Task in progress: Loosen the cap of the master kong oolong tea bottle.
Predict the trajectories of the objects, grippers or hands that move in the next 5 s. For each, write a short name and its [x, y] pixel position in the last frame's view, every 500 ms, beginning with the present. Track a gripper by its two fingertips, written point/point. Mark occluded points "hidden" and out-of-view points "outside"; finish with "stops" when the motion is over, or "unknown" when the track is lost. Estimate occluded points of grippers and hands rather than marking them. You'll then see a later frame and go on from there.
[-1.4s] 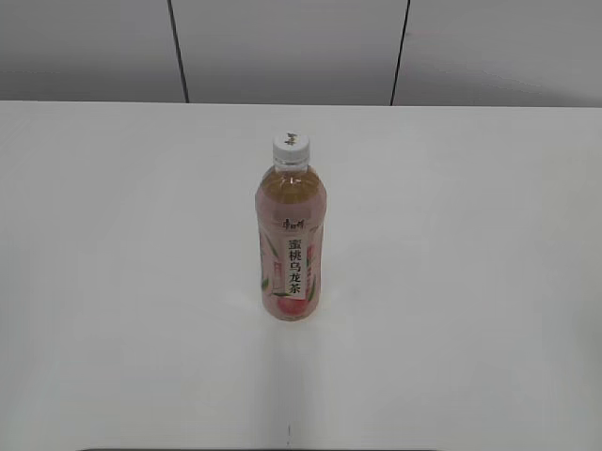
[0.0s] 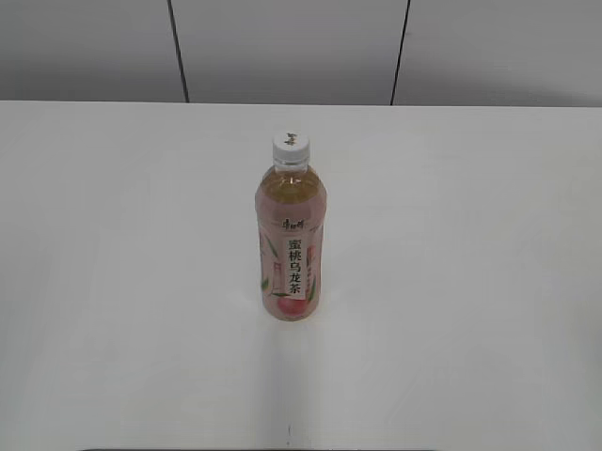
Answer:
robot's left gripper: outside outside outside outside [130, 203]/[156, 218] [185, 246]/[217, 278] [213, 259]/[242, 296] [243, 220]/[274, 258] [267, 189]/[296, 228] [275, 211]/[302, 249] [282, 198]/[308, 234]

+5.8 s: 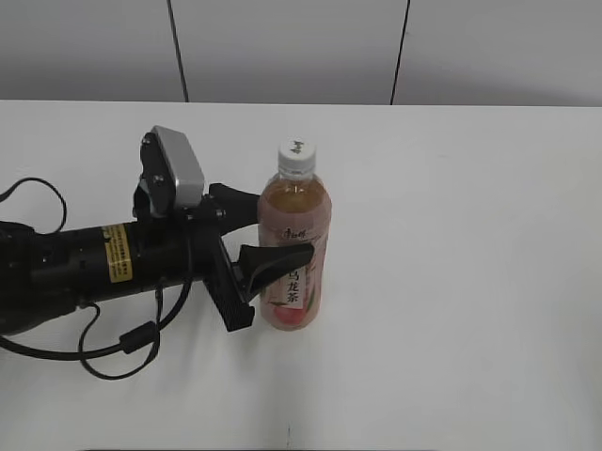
peach oolong tea bottle: [293, 244] [291, 235] [289, 247] [288, 244] [283, 237] stops
white bottle cap: [296, 156] [300, 145] [305, 163] [305, 163] [301, 162] [303, 167] [295, 164] [294, 163] [295, 163] [297, 162] [304, 162]
robot's left gripper: [293, 211]/[310, 241] [291, 200]/[308, 232] [290, 216]/[306, 250] [289, 215]/[304, 250] [281, 204]/[297, 241] stops
robot's right gripper: outside outside [589, 158]/outside [493, 130]/[528, 139] [362, 107]/[405, 116] [310, 114]/[354, 124] [281, 154]/[325, 160] [290, 146]/[334, 151] [283, 153]/[327, 159] [275, 164]/[318, 172] [291, 162]/[321, 165]

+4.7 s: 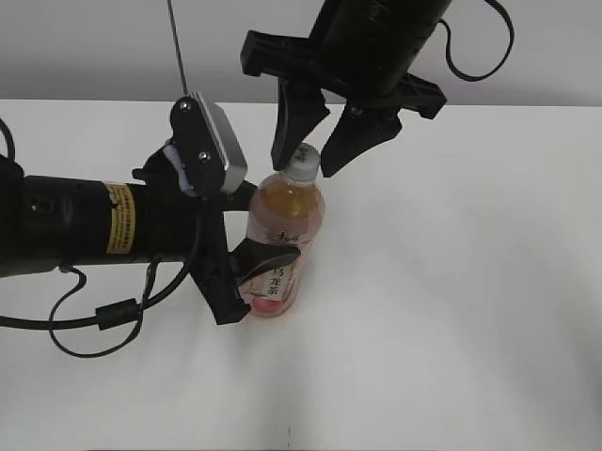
peach oolong tea bottle: [283, 236] [283, 236] [283, 236] [284, 234] [284, 233] [283, 231] [290, 226] [294, 220] [296, 217] [297, 217] [301, 213]
white bottle cap: [301, 162] [306, 162] [308, 162] [303, 159] [299, 156] [299, 156] [305, 150] [312, 141] [314, 137] [308, 138] [310, 133]
robot's left gripper: [281, 208]/[298, 244] [281, 207]/[298, 244] [282, 207]/[299, 243] [282, 206]/[299, 243] [282, 204]/[300, 240] [282, 204]/[299, 240] [287, 201]/[304, 237] [294, 191]/[312, 228] [293, 192]/[310, 229] [293, 192]/[310, 229] [296, 188]/[314, 225]
robot's right gripper: [284, 163]/[322, 168] [291, 163]/[320, 164] [295, 167]/[316, 158] [301, 171]/[310, 153] [306, 169]/[295, 145] [309, 165]/[279, 149] [314, 156]/[283, 146] [325, 141]/[293, 133] [323, 138]/[293, 136] [316, 137]/[287, 137] [319, 130]/[290, 128]

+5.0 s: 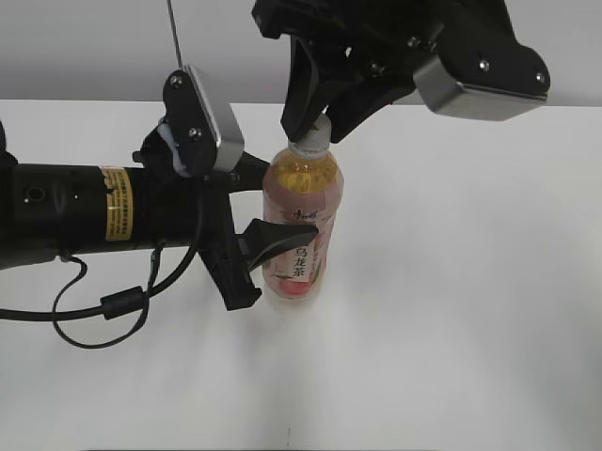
peach oolong tea bottle: [301, 212] [299, 216] [297, 220] [294, 224] stops
white bottle cap: [310, 133] [303, 138] [302, 142] [306, 145] [309, 148] [310, 151] [311, 151] [311, 151] [311, 151] [306, 149] [304, 142]
robot's left gripper: [296, 188]/[314, 225] [296, 188]/[314, 225] [285, 200]/[302, 237] stops
robot's right gripper: [319, 130]/[290, 129] [321, 129]/[290, 125] [330, 129]/[269, 99] [294, 76]/[286, 20] [299, 80]/[355, 94] [269, 118]/[326, 139] [287, 123]/[343, 140] [283, 133]/[337, 149] [294, 146]/[326, 155] [298, 159]/[313, 145] [308, 160]/[291, 134]

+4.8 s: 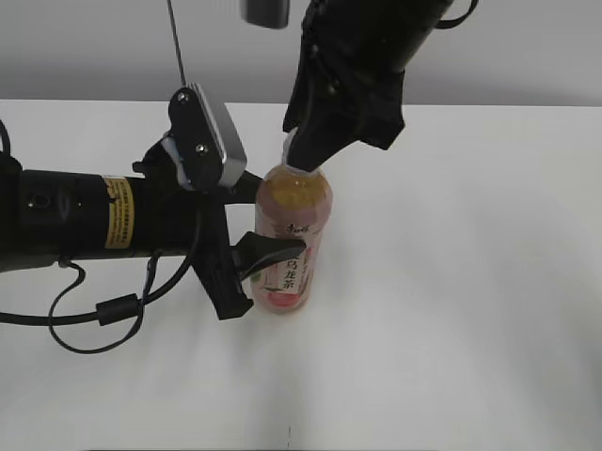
peach oolong tea bottle: [292, 228] [292, 225] [295, 227] [298, 230] [296, 233] [292, 245] [288, 256] stops
white bottle cap: [303, 148] [307, 132] [325, 111] [361, 92] [385, 121] [398, 201] [408, 269] stops
robot's left gripper: [288, 200]/[304, 238] [287, 200]/[304, 237] [292, 195]/[309, 232] [292, 197]/[309, 232] [284, 218]/[301, 251] [281, 224]/[298, 256] [272, 237]/[290, 269] [270, 236]/[288, 267] [235, 240]/[259, 279] [151, 142]/[190, 167] [8, 98]/[52, 102]
robot's right gripper: [302, 159]/[295, 134] [328, 154]/[300, 133] [330, 128]/[301, 105] [384, 100]/[367, 72] [365, 159]/[367, 143] [405, 226]/[414, 214] [404, 275]/[416, 265] [394, 276]/[419, 258] [396, 277]/[422, 259] [414, 228]/[445, 214] [414, 222]/[446, 209]

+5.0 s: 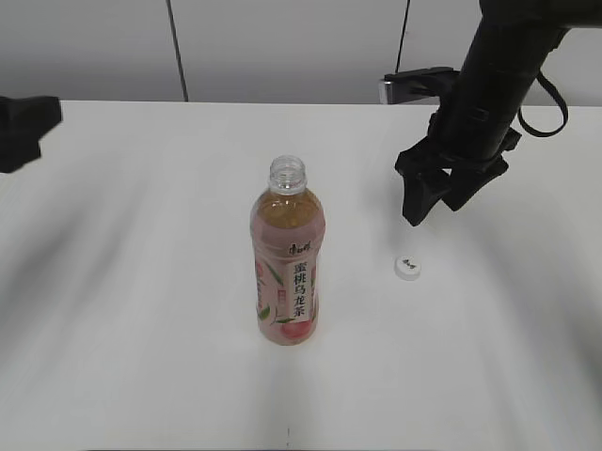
robot's left gripper: [8, 98]/[52, 102] outside/[26, 111] [54, 83]/[82, 75] [48, 104]/[74, 100] [49, 104]/[73, 104] [37, 85]/[61, 112] outside outside outside outside outside
robot's right gripper: [414, 222]/[446, 209] [414, 224]/[446, 212] [414, 225]/[446, 213] [415, 222]/[449, 211] [424, 205]/[457, 196] [421, 200]/[454, 191] [417, 194]/[450, 184] [414, 189]/[447, 180] [431, 168]/[466, 158] [463, 161]/[503, 151] [593, 220]/outside

